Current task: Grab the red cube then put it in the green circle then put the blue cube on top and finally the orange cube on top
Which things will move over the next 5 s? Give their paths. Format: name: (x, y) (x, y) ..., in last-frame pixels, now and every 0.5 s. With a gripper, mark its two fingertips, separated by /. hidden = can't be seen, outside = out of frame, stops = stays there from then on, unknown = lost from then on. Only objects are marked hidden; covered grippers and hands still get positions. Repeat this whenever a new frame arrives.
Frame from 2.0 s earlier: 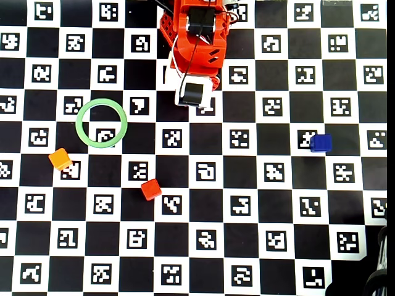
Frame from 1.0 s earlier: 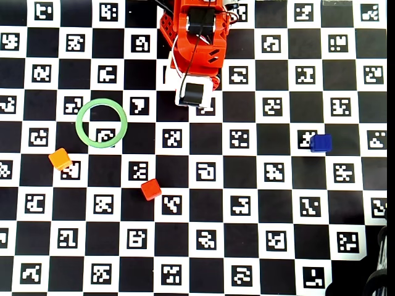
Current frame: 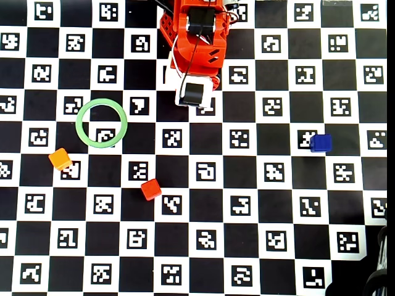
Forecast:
red robot gripper: (199, 72)/(199, 67) (199, 72)/(200, 67) (199, 73)/(200, 68) (196, 99)/(195, 95) (178, 130)/(177, 125) (160, 162)/(160, 151) (153, 194)/(157, 163) (152, 211)/(156, 171) (152, 215)/(155, 175) (151, 216)/(154, 179) (152, 217)/(153, 180)

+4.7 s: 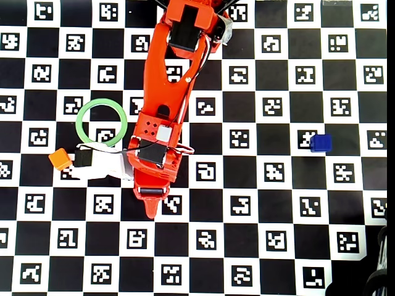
red robot gripper: (151, 217)/(153, 180) (153, 217)/(152, 180) (155, 218)/(152, 181) (160, 218)/(150, 181) (166, 217)/(150, 181) (169, 217)/(149, 181) (165, 201)/(151, 171) (162, 185)/(154, 160) (151, 166)/(148, 145) (115, 140)/(116, 119) (109, 134)/(110, 114)

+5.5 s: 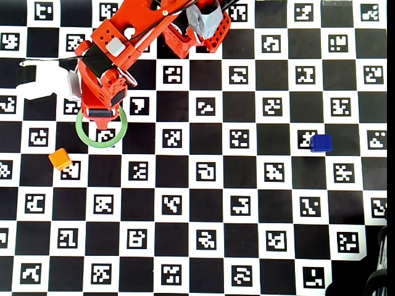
red robot gripper: (102, 129)/(103, 109) (101, 130)/(103, 111) (101, 131)/(102, 112) (102, 132)/(103, 113) (102, 133)/(102, 114) (101, 134)/(101, 114) (98, 139)/(100, 114) (96, 147)/(99, 113) (96, 152)/(99, 112) (96, 150)/(98, 112) (98, 147)/(99, 107)

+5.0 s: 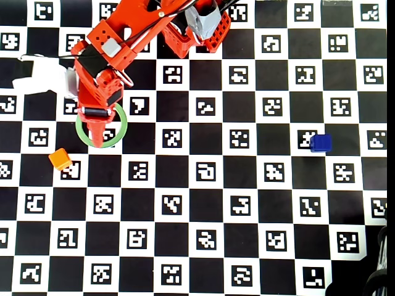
red robot gripper: (98, 147)/(99, 107) (138, 162)/(139, 121) (203, 170)/(208, 128) (254, 170)/(264, 127) (313, 165)/(315, 122) (354, 161)/(351, 120) (352, 161)/(351, 124) (336, 165)/(337, 129) (329, 170)/(330, 133) (323, 174)/(324, 135) (322, 165)/(323, 133)

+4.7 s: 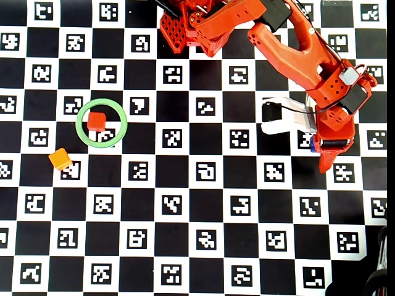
blue cube: (321, 143) (321, 142) (321, 140) (317, 130) hidden hidden hidden (102, 112) (97, 116) (94, 118) (94, 118)
red robot gripper: (322, 172)/(323, 134) (321, 160)/(322, 132) (320, 153)/(321, 130) (317, 145)/(316, 121) (271, 145)/(267, 123) (169, 147)/(169, 125) (120, 133)/(122, 112) (98, 124)/(101, 104) (94, 128)/(96, 107) (92, 131)/(94, 110) (92, 132)/(94, 109)

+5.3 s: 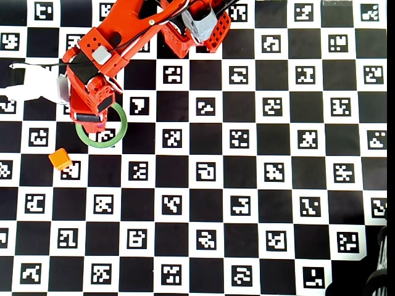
red robot gripper: (91, 131)/(94, 109) (92, 131)/(94, 109) (92, 132)/(94, 110) (91, 133)/(94, 110) (91, 137)/(93, 110) (93, 142)/(93, 110) (94, 140)/(91, 107) (83, 142)/(84, 106) (66, 159)/(72, 119) (56, 175)/(63, 135) (51, 185)/(57, 147)

